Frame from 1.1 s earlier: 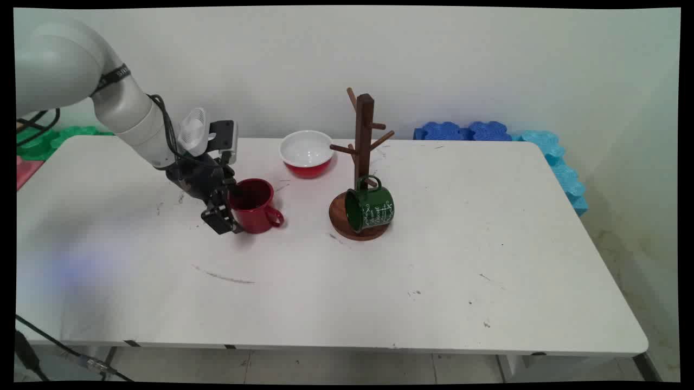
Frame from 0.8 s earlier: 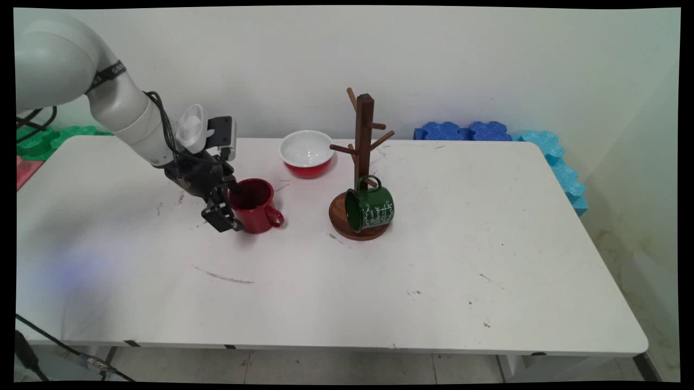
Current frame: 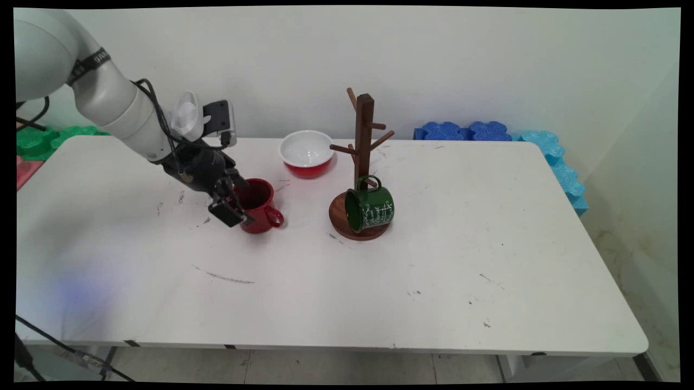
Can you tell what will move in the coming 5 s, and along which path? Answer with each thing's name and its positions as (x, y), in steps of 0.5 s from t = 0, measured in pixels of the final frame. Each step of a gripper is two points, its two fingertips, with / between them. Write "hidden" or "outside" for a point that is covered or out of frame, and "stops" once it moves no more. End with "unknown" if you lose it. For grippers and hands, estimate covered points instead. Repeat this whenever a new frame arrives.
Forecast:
black robot gripper: (250, 223)/(256, 196) (273, 219)/(275, 192) (305, 212)/(297, 188) (331, 212)/(318, 190) (351, 215)/(337, 194) (365, 220)/(352, 199) (376, 222)/(362, 200) (386, 223)/(371, 202) (384, 217)/(375, 205) stops

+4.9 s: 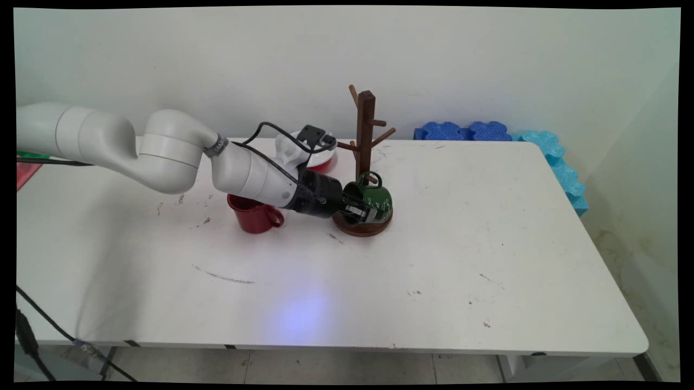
green patterned mug: (368, 202) (370, 199) (374, 199) (378, 202) (375, 206) (363, 211) (350, 216) (331, 222) (307, 230) (288, 235) (278, 241)
black robot gripper: (382, 212)/(377, 207) (383, 210)/(378, 205) (384, 213)/(381, 207) (387, 217)/(383, 212) (382, 222)/(379, 217) (365, 228)/(363, 222) (349, 234)/(348, 228) (327, 240)/(327, 234) (299, 247)/(299, 241) (280, 253)/(280, 247) (268, 259)/(268, 252)

